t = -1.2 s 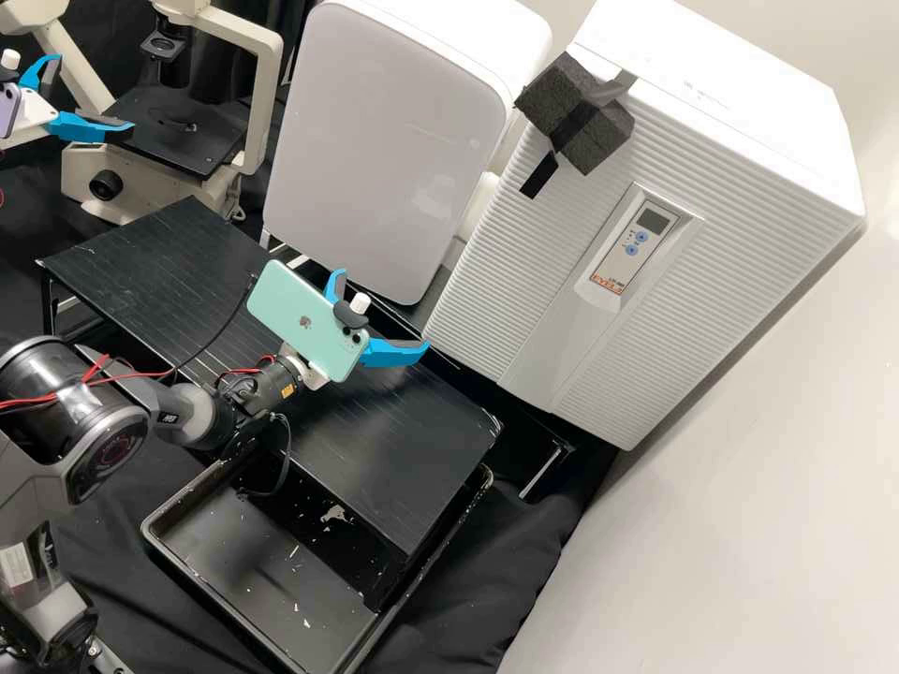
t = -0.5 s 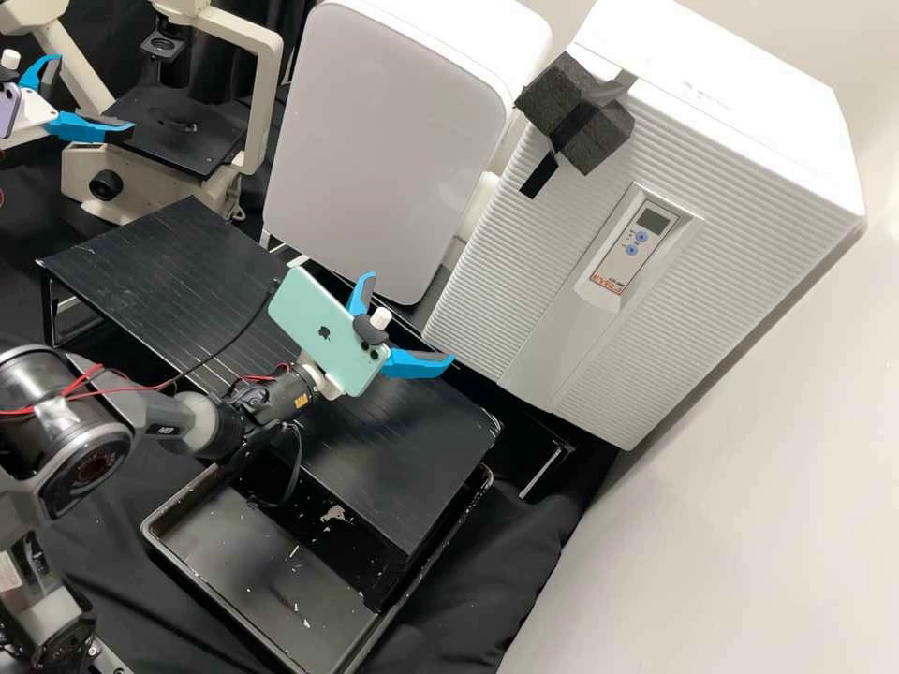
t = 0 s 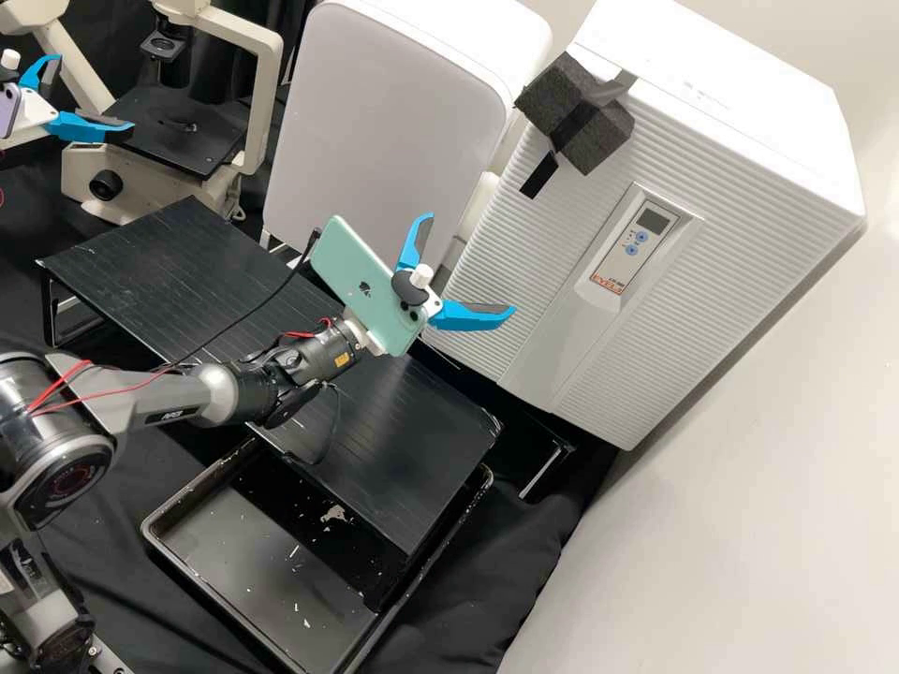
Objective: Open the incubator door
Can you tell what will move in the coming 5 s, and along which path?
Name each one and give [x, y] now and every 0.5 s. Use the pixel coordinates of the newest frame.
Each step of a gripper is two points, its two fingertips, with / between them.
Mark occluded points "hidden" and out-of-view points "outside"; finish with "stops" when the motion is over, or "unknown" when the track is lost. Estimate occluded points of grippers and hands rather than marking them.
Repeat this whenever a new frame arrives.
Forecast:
right gripper: [433, 215]/[515, 309] [449, 174]/[530, 275] [469, 165]/[546, 266] [487, 190]/[558, 287] [489, 194]/[561, 294] [491, 193]/[560, 286] [493, 191]/[553, 268] [493, 191]/[542, 251] [493, 191]/[534, 239] [493, 191]/[525, 227] [490, 198]/[520, 231]

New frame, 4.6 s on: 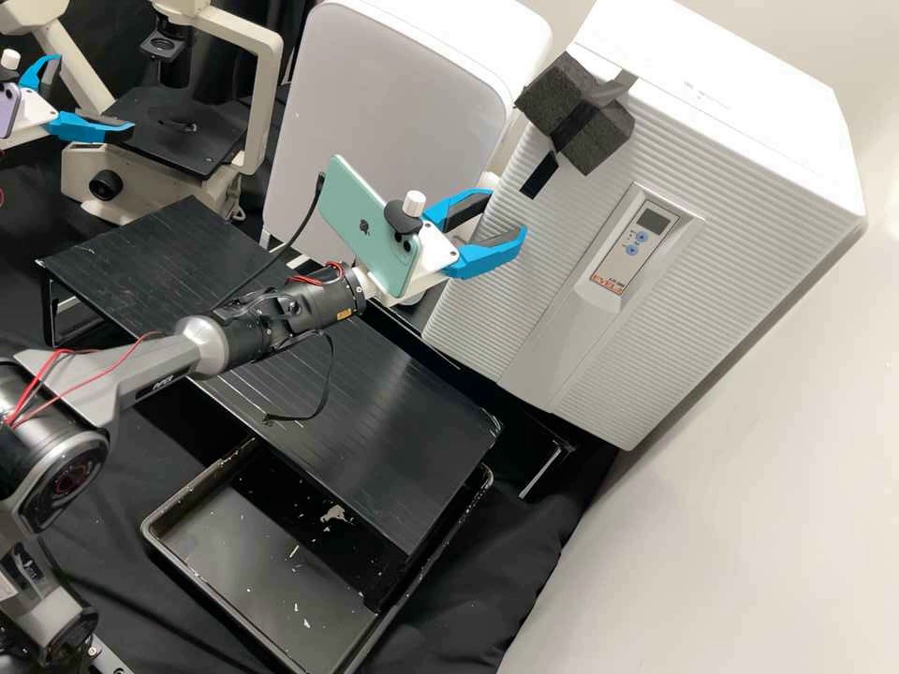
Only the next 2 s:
white ribbed incubator door: [618, 265] [617, 269] [617, 277] [630, 321] [653, 358]
right gripper: [493, 191]/[525, 227] [489, 200]/[518, 232] [485, 216]/[510, 245] [491, 308]/[499, 330] [470, 289]/[473, 301]

